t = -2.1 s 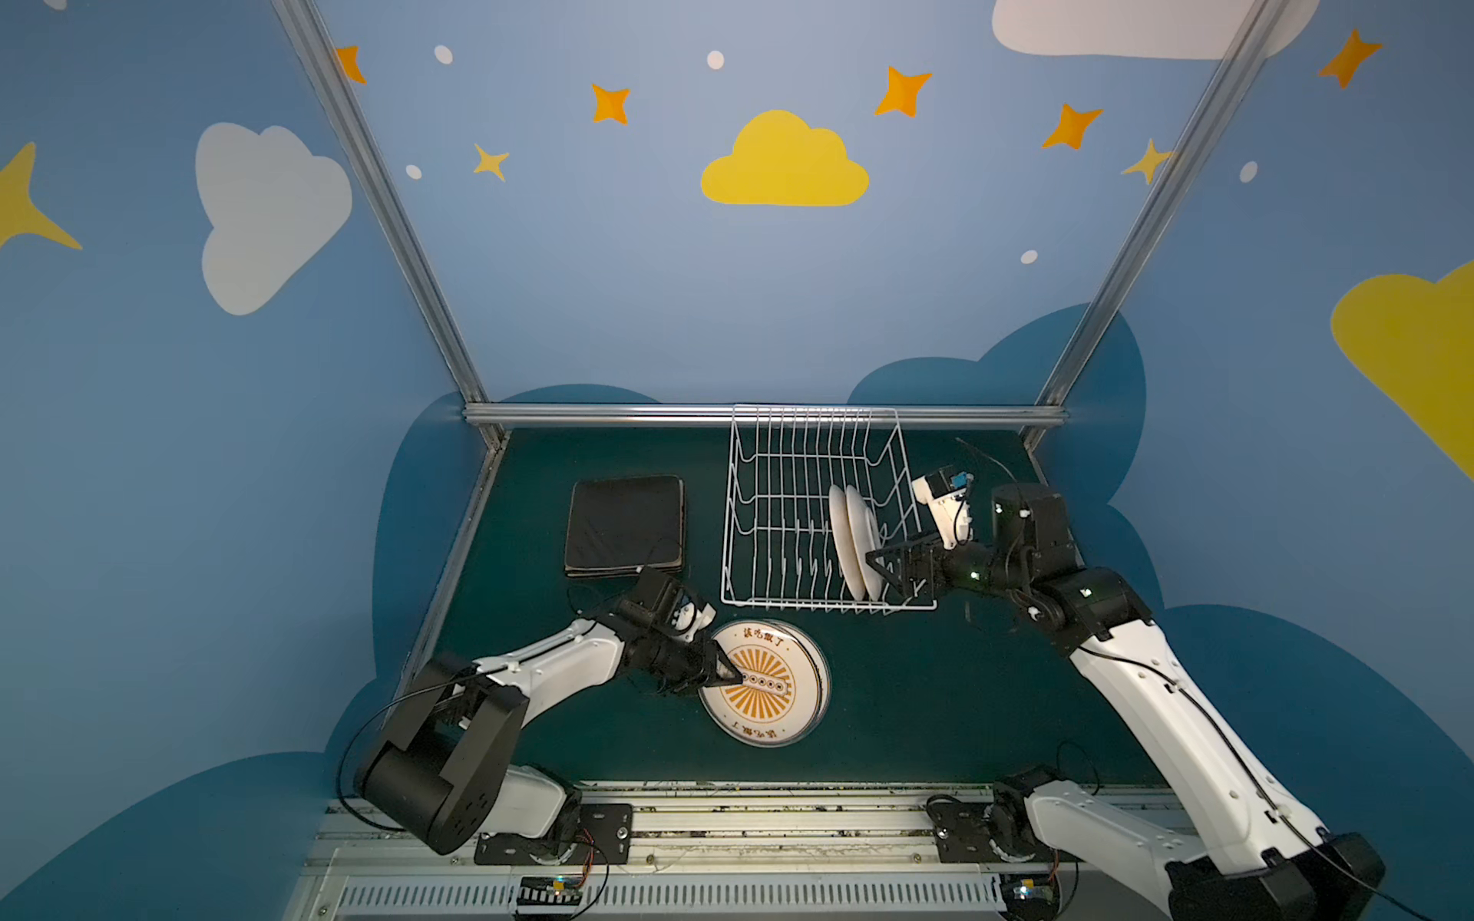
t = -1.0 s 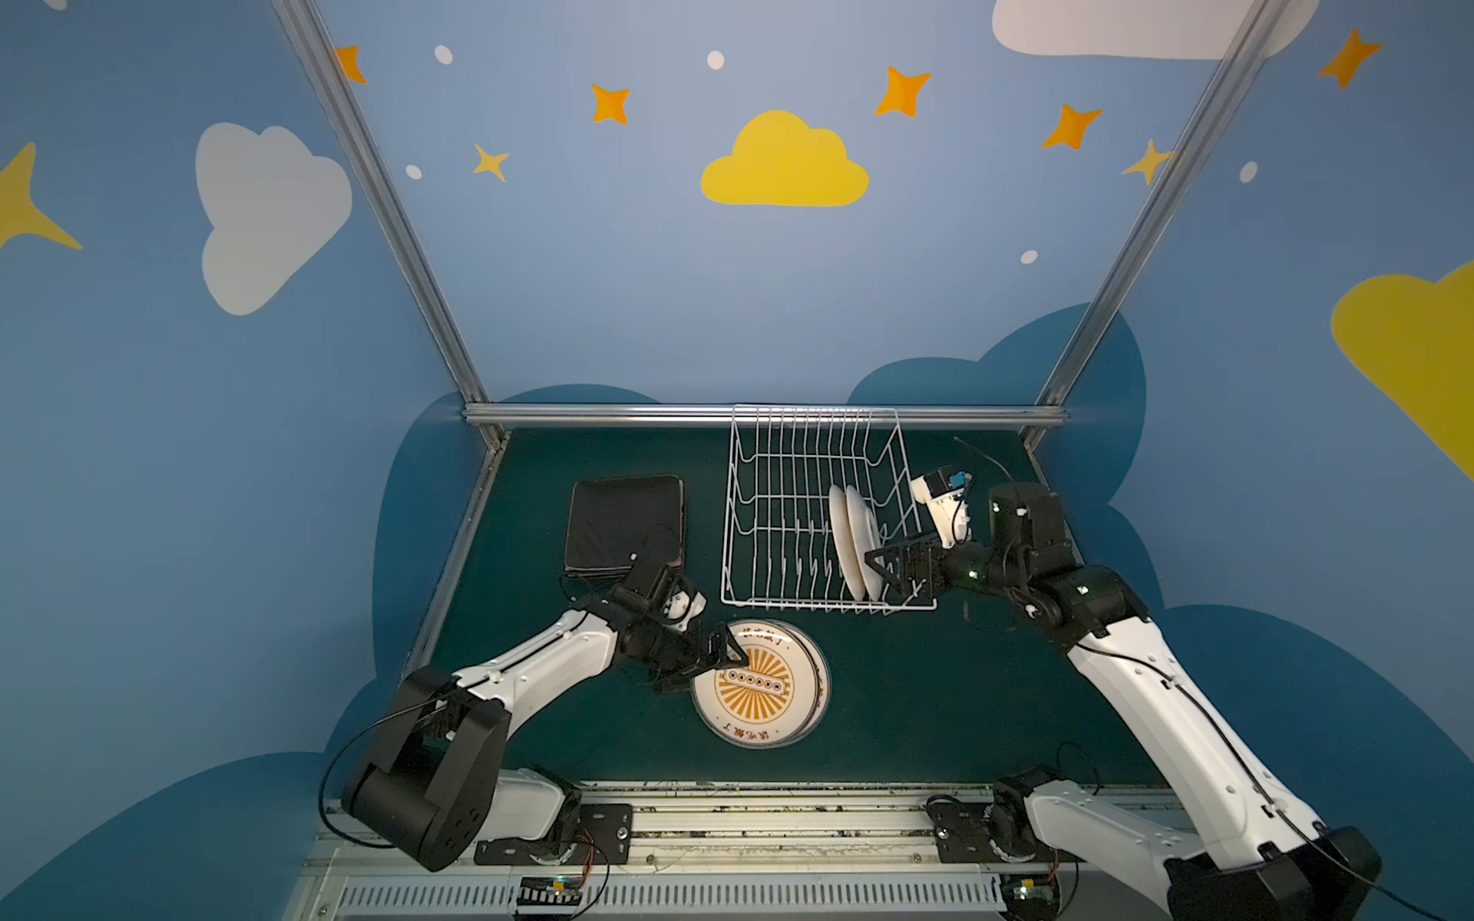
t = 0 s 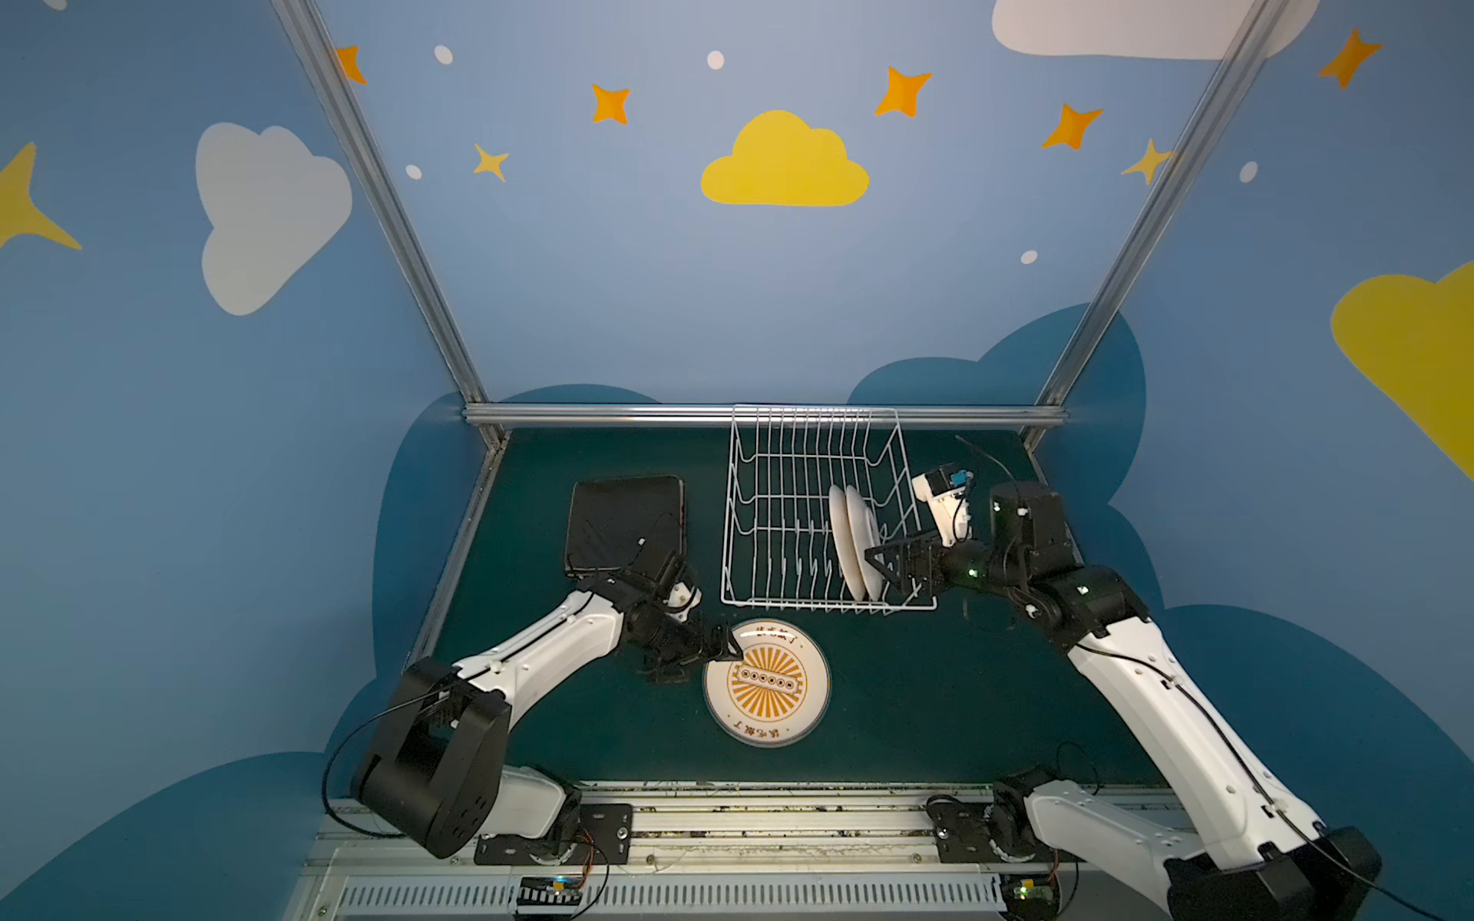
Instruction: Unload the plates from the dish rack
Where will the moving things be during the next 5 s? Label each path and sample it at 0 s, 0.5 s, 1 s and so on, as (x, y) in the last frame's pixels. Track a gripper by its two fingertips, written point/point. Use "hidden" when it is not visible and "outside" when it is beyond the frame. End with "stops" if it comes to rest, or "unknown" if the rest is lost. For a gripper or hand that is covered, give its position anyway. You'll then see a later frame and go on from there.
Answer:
left gripper: (744, 656)/(721, 675) (752, 601)/(736, 618) (776, 538)/(769, 552) (807, 532)/(796, 544) (838, 526)/(824, 536) (858, 525)/(839, 534) stops
right gripper: (866, 553)/(877, 573) (870, 554)/(882, 574) (878, 557)/(890, 578) (892, 558)/(902, 579) (905, 559)/(915, 580) stops

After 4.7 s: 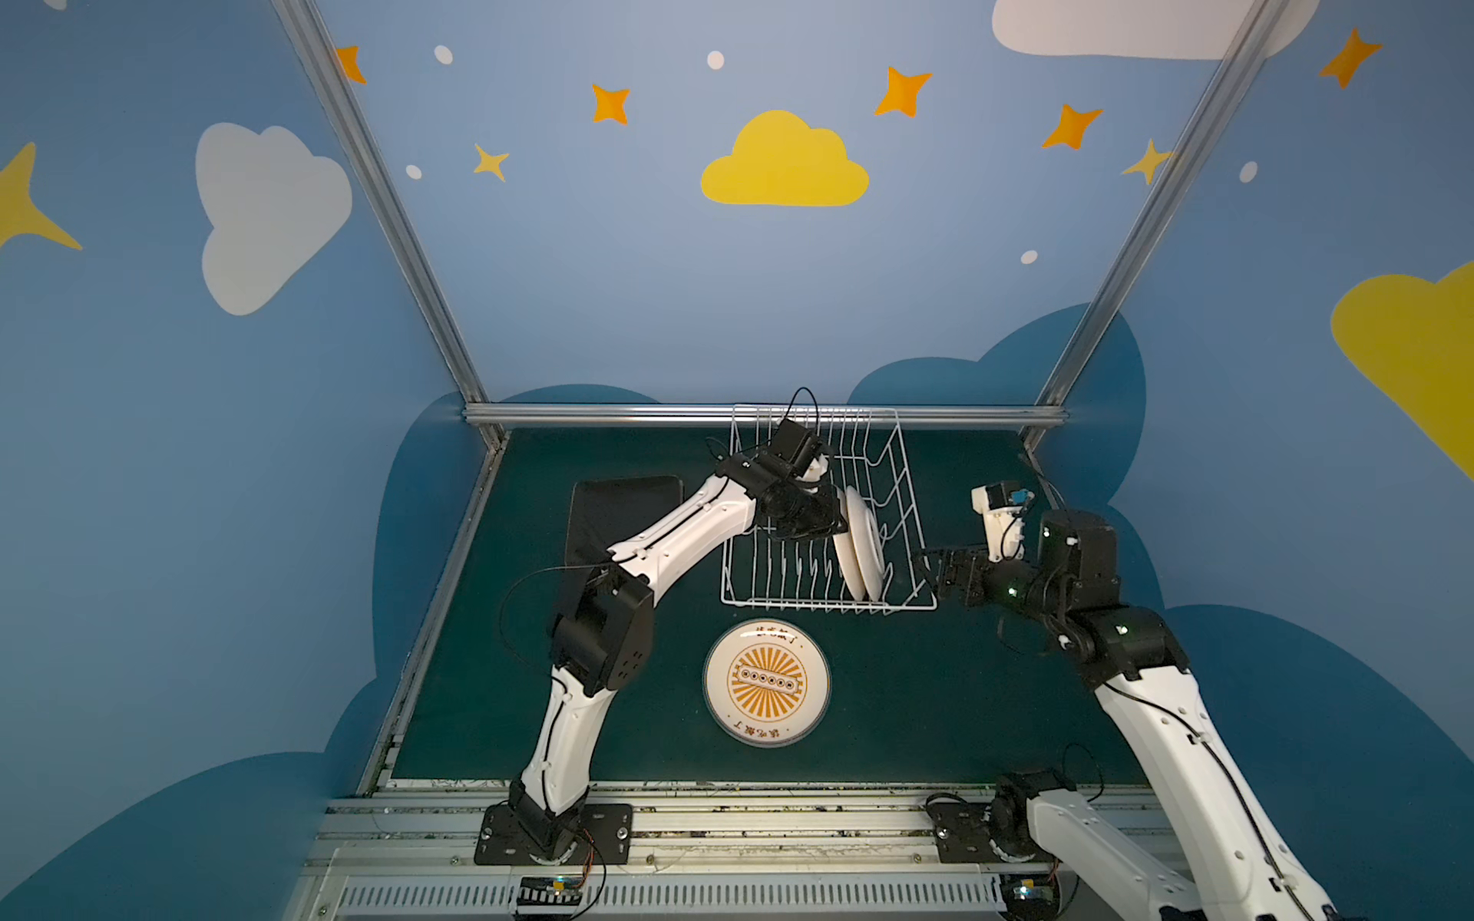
orange sunburst plate: (845, 543) (846, 543) (847, 543) (845, 540) (837, 533) (828, 529) (814, 517) (800, 493) (800, 470) (810, 487) (820, 518)
white wire dish rack: (822, 511) (822, 511) (822, 511) (820, 512) (815, 514) (807, 517) (797, 518) stops
left gripper: (850, 525)/(841, 532) (850, 527)/(842, 534) (850, 529)/(842, 535) (847, 525)/(840, 532) (840, 515)/(831, 522) (831, 507)/(821, 514) (817, 498)/(808, 505) (804, 481)/(795, 488) (798, 488)/(787, 488) (788, 524)/(783, 526) (788, 560)/(790, 569)
right gripper: (914, 557)/(924, 578) (914, 556)/(924, 577) (914, 555)/(924, 576) (913, 553)/(923, 574) (911, 548)/(921, 570) (910, 543)/(919, 566) (910, 534)/(919, 557) (910, 523)/(919, 546) (904, 496)/(913, 520) (884, 478)/(895, 502) (861, 488)/(873, 509)

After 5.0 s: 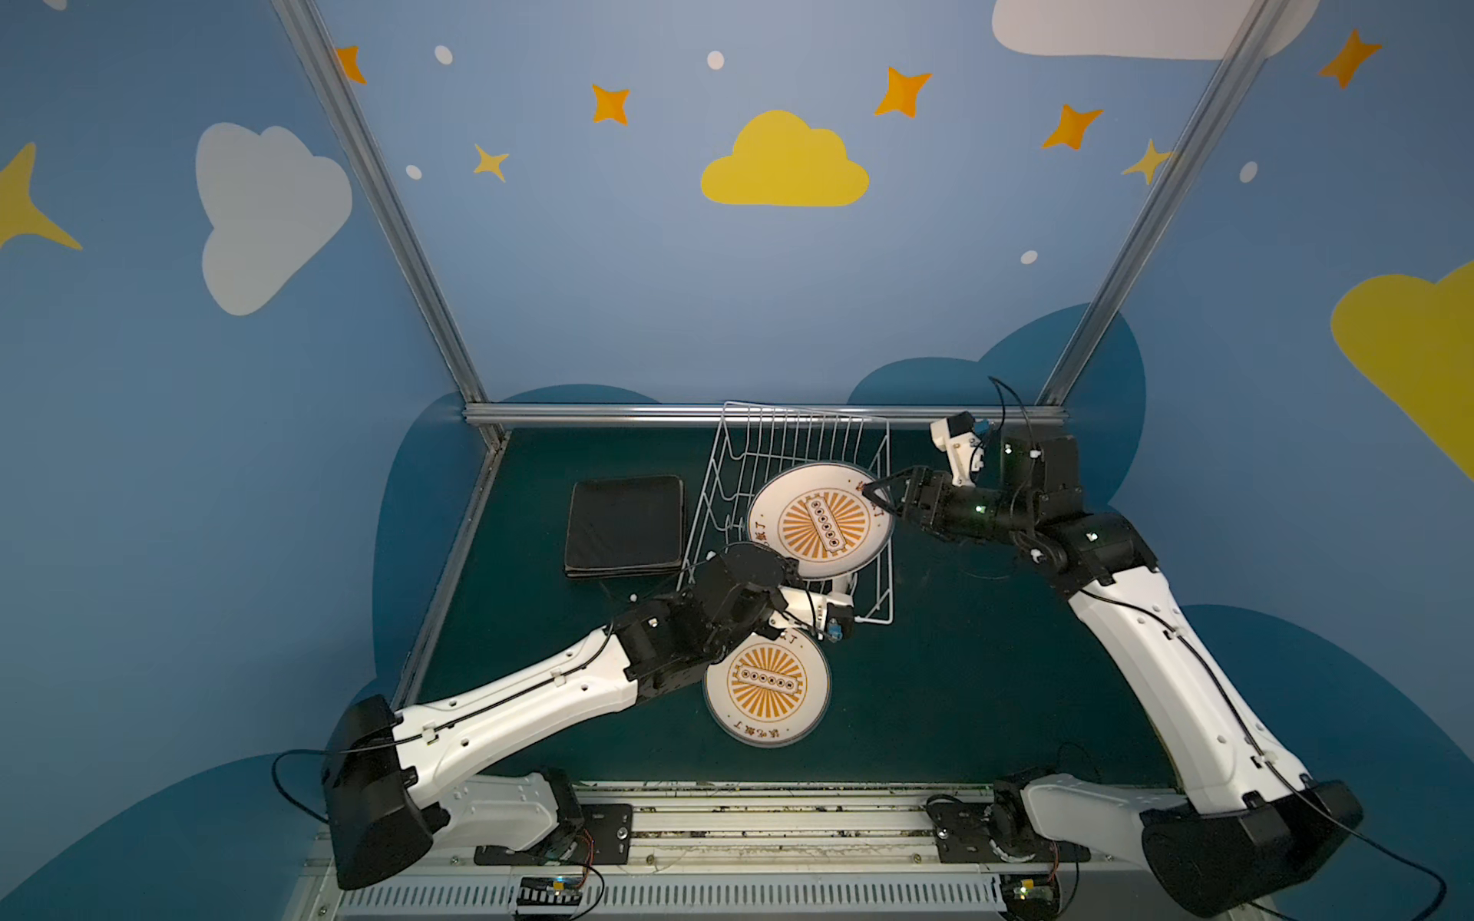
orange sunburst plate: (820, 518) (825, 513) (819, 517) (842, 500) (848, 502) (844, 504) (838, 512) (834, 516) (829, 519) (807, 545) (765, 634)
left gripper: (788, 560)/(790, 569) (799, 557)/(797, 569) (799, 544)/(795, 574) (749, 517)/(761, 566) (752, 524)/(744, 557) (790, 517)/(779, 536) (806, 513)/(799, 524) (803, 523)/(799, 532) (799, 531)/(797, 538) (775, 559)/(772, 566) (734, 647)/(729, 654)
right gripper: (861, 488)/(873, 509) (861, 507)/(871, 520) (858, 512)/(865, 520) (881, 501)/(886, 507) (887, 501)/(891, 508) (883, 499)/(888, 506) (877, 507)/(881, 514) (873, 510)/(878, 517) (868, 511)/(874, 521) (866, 522)/(876, 538) (880, 535)/(891, 555)

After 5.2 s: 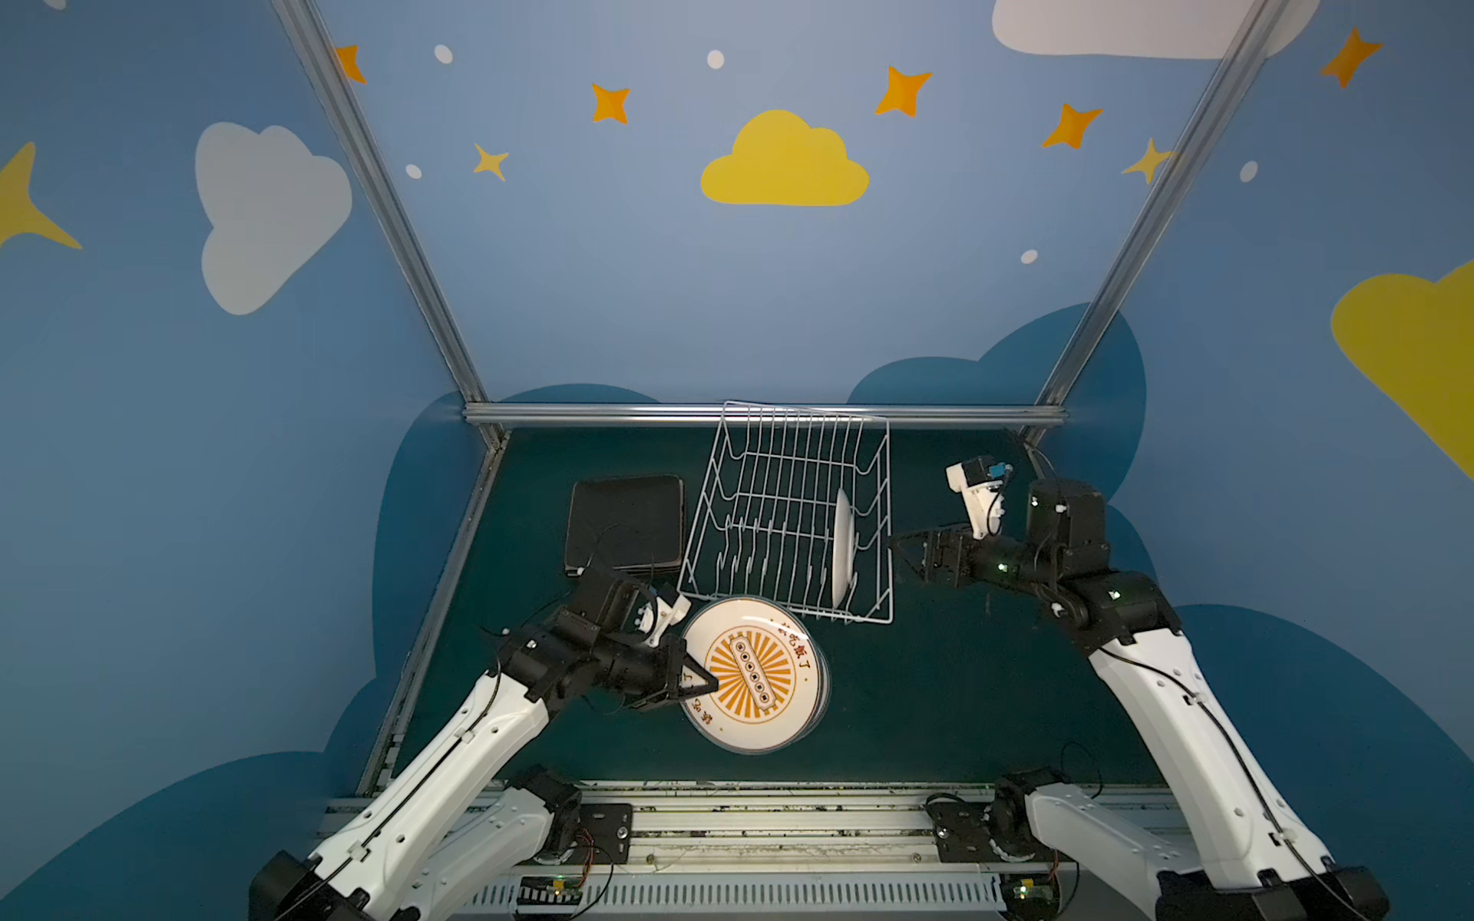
left gripper: (719, 684)/(714, 691) (727, 686)/(721, 693) (737, 686)/(728, 695) (752, 670)/(727, 693) (746, 665)/(723, 688) (742, 648)/(721, 669) (766, 573)/(756, 592) (811, 534)/(803, 551) (858, 533)/(839, 541) (849, 538)/(833, 543) (861, 535)/(844, 540)
right gripper: (887, 539)/(898, 560) (889, 539)/(901, 560) (891, 539)/(903, 560) (889, 539)/(900, 560) (889, 539)/(901, 560) (891, 539)/(902, 560) (902, 541)/(912, 563) (919, 544)/(929, 567) (938, 546)/(947, 569) stops

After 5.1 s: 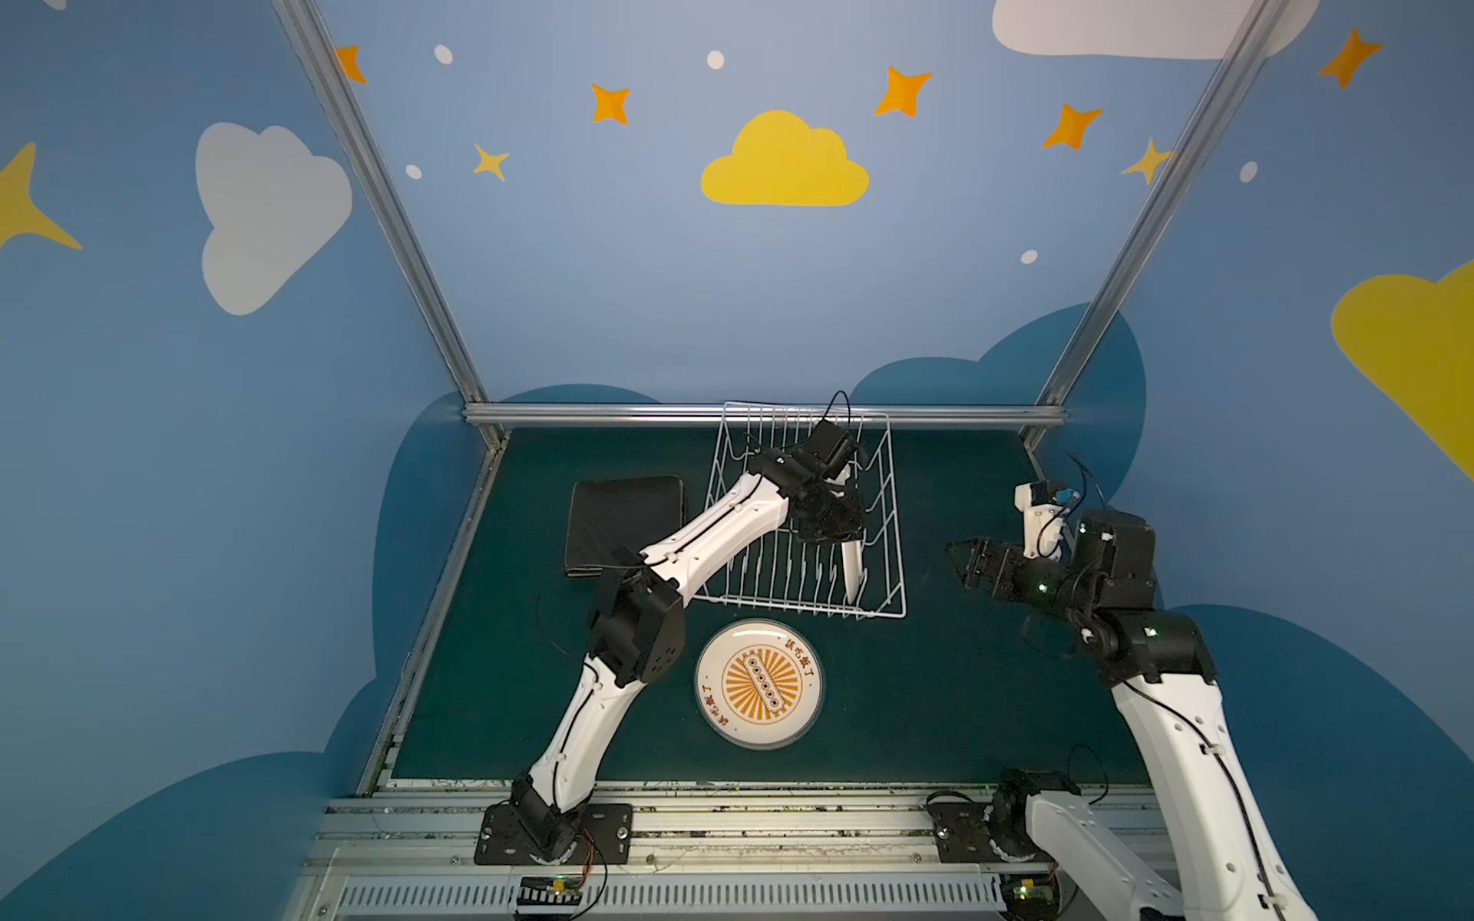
white plate with red characters: (852, 543) (862, 538) (856, 519) (846, 497) (836, 474) (804, 484) (792, 523) (812, 542) (814, 543) (815, 542) (825, 536)
left gripper: (864, 534)/(848, 539) (873, 527)/(859, 531) (867, 513)/(854, 517) (857, 498)/(845, 501) (848, 484)/(836, 486) (799, 518)/(788, 513) (762, 550)/(767, 560) (788, 572)/(788, 581) (794, 568)/(794, 580) (797, 556)/(795, 580) (781, 550)/(783, 589)
right gripper: (944, 546)/(951, 569) (948, 544)/(955, 567) (948, 538)/(954, 561) (946, 532)/(953, 555) (944, 525)/(951, 548) (935, 502)/(944, 525) (912, 488)/(921, 511) (871, 499)/(884, 522) (854, 524)/(865, 539) stops

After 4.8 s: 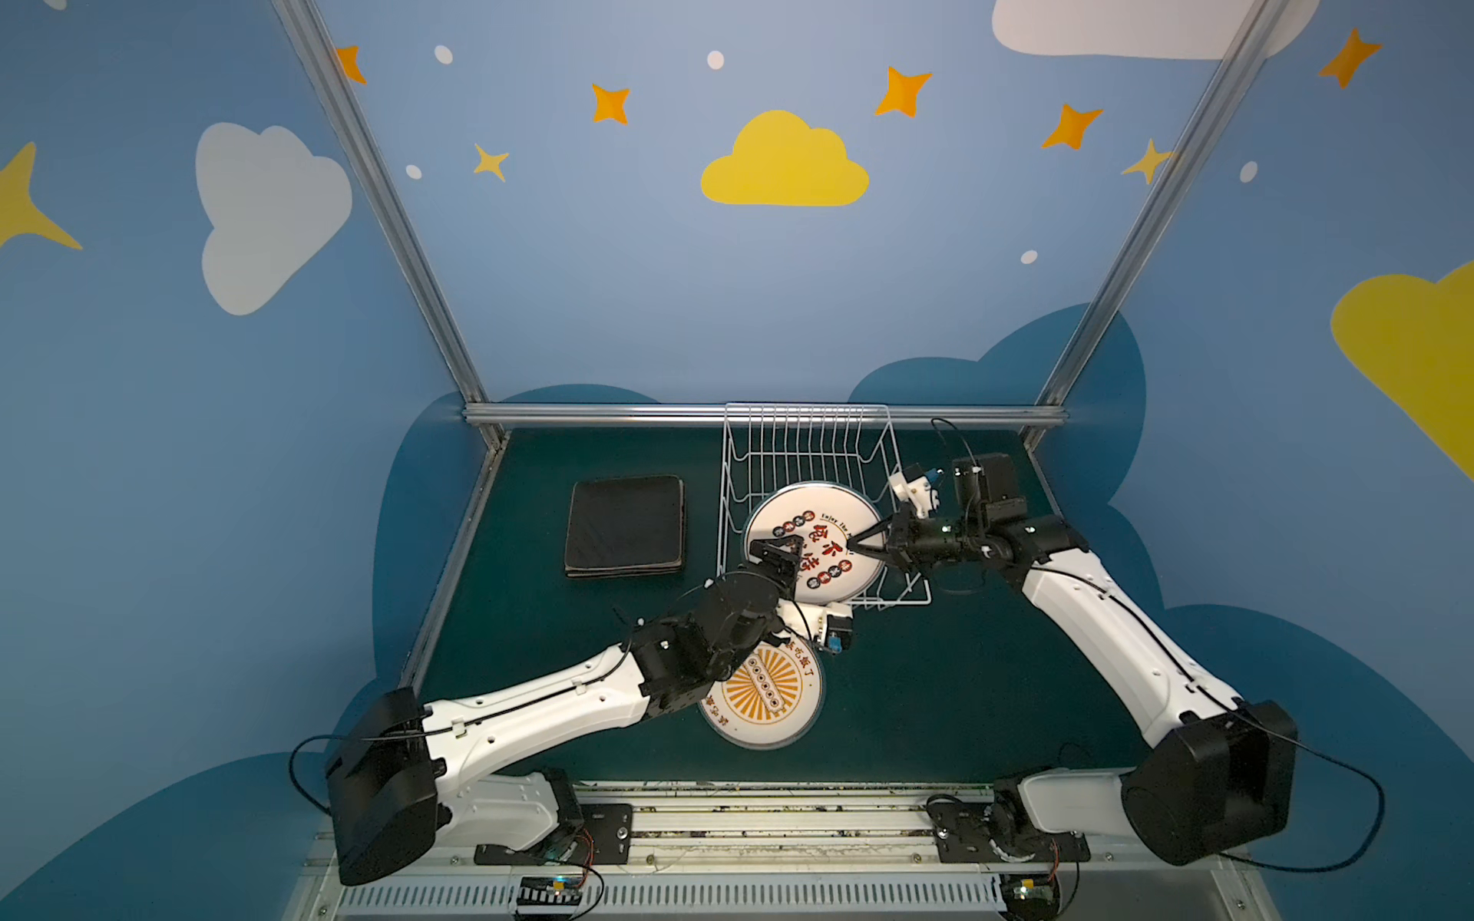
white plate with red characters: (815, 543) (845, 523) (849, 521) (844, 525) (837, 535) (831, 538) (825, 553) (811, 547) (783, 553) (749, 609) (732, 667)
left gripper: (801, 541)/(795, 585) (742, 569)/(760, 596) (761, 519)/(747, 546) (805, 506)/(791, 526) (819, 508)/(804, 524) (813, 526)/(804, 533) (806, 544)/(799, 549) (793, 543)/(788, 549) (763, 552)/(758, 559) (728, 613)/(723, 620) (713, 670)/(709, 676)
right gripper: (845, 541)/(854, 548) (877, 525)/(882, 532) (881, 523)/(886, 530) (876, 526)/(881, 533) (870, 532)/(874, 539) (865, 534)/(870, 541) (858, 533)/(867, 547) (858, 532)/(869, 552) (865, 534)/(876, 555) (876, 538)/(887, 559) (887, 545)/(899, 567)

